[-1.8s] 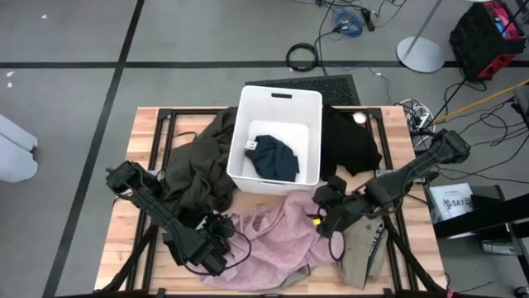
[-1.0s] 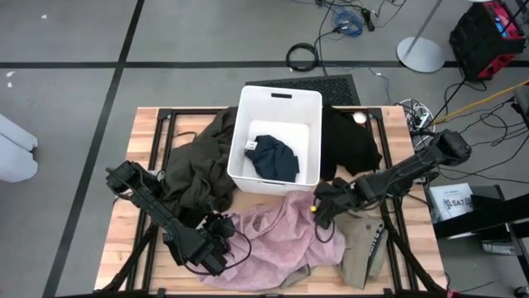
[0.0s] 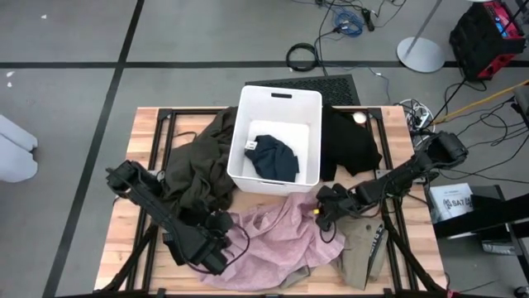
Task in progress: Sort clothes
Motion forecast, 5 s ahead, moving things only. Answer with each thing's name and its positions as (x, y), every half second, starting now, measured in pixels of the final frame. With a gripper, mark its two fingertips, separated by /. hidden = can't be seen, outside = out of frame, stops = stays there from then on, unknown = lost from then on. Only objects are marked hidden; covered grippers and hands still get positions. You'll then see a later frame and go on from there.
pink shirt: (274, 242) (272, 243) (270, 244) (266, 245) (253, 249) (243, 250) (242, 250) (243, 250) (242, 250) (238, 251) (237, 251)
robot's left gripper: (220, 204)/(225, 213) (220, 204)/(227, 214) (218, 202)/(225, 213) (218, 202)/(225, 213) (217, 207)/(223, 218) (206, 214)/(212, 227) (202, 220)/(208, 232) (205, 224)/(212, 234) (212, 217)/(217, 228) (220, 214)/(224, 224) (225, 209)/(227, 221)
robot's right gripper: (316, 210)/(316, 209) (315, 199)/(315, 199) (316, 210)/(316, 208) (310, 216)/(310, 216) (271, 233)/(271, 233) (221, 229)/(221, 229) (221, 236)/(221, 236) (221, 242)/(222, 235) (225, 251)/(224, 237) (249, 260)/(248, 246) (274, 254)/(276, 240)

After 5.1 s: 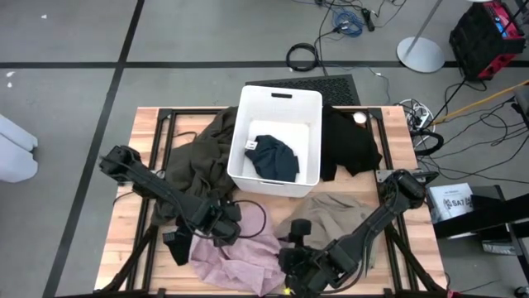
pink shirt: (237, 251) (237, 252) (237, 252) (237, 251) (237, 250) (236, 249) (236, 248) (244, 252) (241, 251) (249, 238) (252, 236)
small black garment with tag: (182, 238) (182, 238) (182, 238) (182, 238) (181, 238) (181, 238) (181, 238) (188, 244) (188, 235) (206, 221) (217, 214)
robot's left gripper: (227, 208)/(228, 221) (226, 214)/(223, 230) (226, 225)/(225, 228) (228, 224)/(228, 225) (227, 215)/(227, 216) (210, 210)/(216, 221) (207, 214)/(215, 225) (222, 227)/(226, 236) (225, 215)/(226, 218) (234, 208)/(235, 210) (222, 226)/(221, 230)
robot's right gripper: (276, 252)/(278, 238) (280, 250)/(282, 236) (282, 250)/(284, 236) (286, 246)/(289, 233) stops

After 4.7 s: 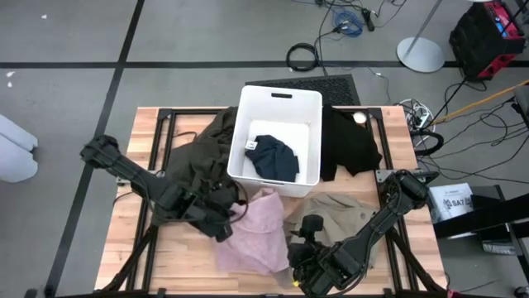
pink shirt: (252, 233) (252, 238) (252, 242) (252, 246) (251, 261) (243, 257) (228, 265) (233, 264) (237, 263) stops
small black garment with tag: (213, 215) (219, 214) (225, 212) (231, 210) (239, 222) (233, 222) (214, 231) (225, 229) (235, 227) (239, 222) (239, 222)
robot's left gripper: (235, 208)/(236, 211) (220, 235)/(219, 238) (216, 256)/(215, 259) (231, 217)/(232, 220) (229, 241)/(228, 244) (214, 239)/(213, 242) (203, 247)/(203, 250) (207, 244)/(207, 247) (229, 239)/(228, 242) (232, 235)/(232, 238) (232, 235)/(231, 239)
robot's right gripper: (289, 245)/(291, 231) (273, 238)/(277, 224) (267, 231)/(272, 218) (269, 234)/(272, 221) (278, 254)/(281, 239) (279, 232)/(284, 224) (256, 226)/(256, 217) (271, 222)/(271, 213) (240, 256)/(239, 235) (231, 248)/(233, 224) (235, 245)/(236, 223)

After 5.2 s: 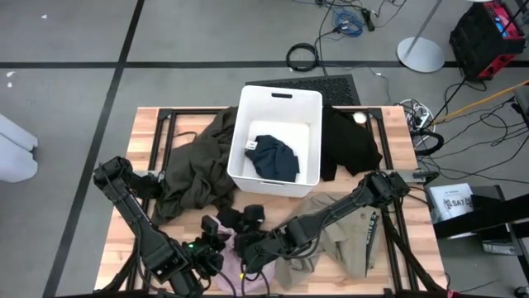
pink shirt: (240, 262) (241, 262) (242, 261) (237, 258) (244, 262) (261, 257) (267, 256) (265, 258) stops
small black garment with tag: (239, 222) (239, 222) (239, 222) (241, 222) (268, 228) (284, 228) stops
robot's left gripper: (232, 235)/(231, 239) (232, 236)/(231, 240) (234, 230)/(233, 238) (226, 222)/(226, 233) (214, 215)/(215, 226) (234, 225)/(236, 236) (262, 200)/(263, 210) (276, 236)/(273, 241) (284, 228)/(280, 240) (284, 230)/(279, 247) (284, 231)/(282, 242)
robot's right gripper: (233, 245)/(234, 223) (229, 248)/(229, 226) (231, 244)/(230, 229) (235, 236)/(235, 235) (263, 256)/(263, 256) (308, 248)/(308, 248) (305, 251)/(305, 250) (295, 253)/(296, 253) (294, 251)/(294, 250) (292, 247)/(292, 246) (291, 245)/(291, 245)

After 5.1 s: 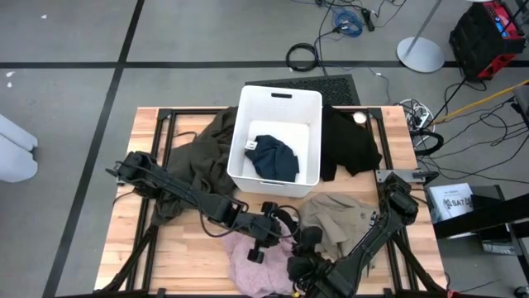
pink shirt: (264, 258) (262, 253) (261, 242) (247, 224) (237, 215) (237, 214) (235, 215) (237, 221) (238, 228) stops
robot's left gripper: (283, 234)/(282, 239) (278, 232)/(278, 232) (257, 218)/(257, 218) (214, 205)/(214, 205) (210, 185)/(210, 185) (211, 186)/(211, 186) (211, 187)/(211, 187) (231, 196)/(231, 197) (242, 220)/(242, 220) (245, 238)/(245, 239) (246, 229)/(248, 240)
robot's right gripper: (291, 244)/(291, 244) (286, 237)/(287, 231) (288, 237)/(293, 217) (291, 240)/(297, 219) (288, 245)/(293, 226) (271, 227)/(276, 215) (268, 225)/(268, 225) (248, 232)/(248, 232) (248, 236)/(248, 236) stops

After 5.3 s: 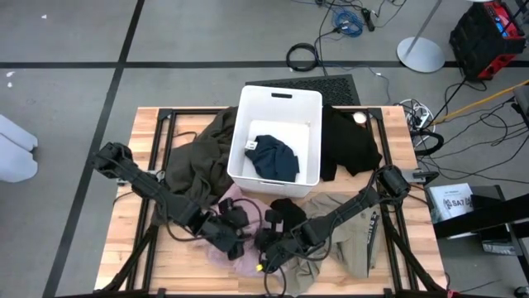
robot's left gripper: (249, 222)/(253, 236) (253, 229)/(255, 242) (251, 233)/(253, 246) (248, 231)/(249, 243) (248, 232)/(248, 232) (240, 226)/(240, 227) (228, 227)/(229, 230) (230, 213)/(231, 218) (226, 202)/(227, 208) (236, 191)/(236, 207) (237, 202)/(236, 217)
robot's right gripper: (251, 237)/(251, 237) (251, 236)/(251, 236) (251, 236)/(251, 236) (250, 239)/(250, 239) (259, 237)/(259, 233) (286, 234)/(288, 225) (288, 234)/(290, 225) (290, 232)/(292, 223) stops

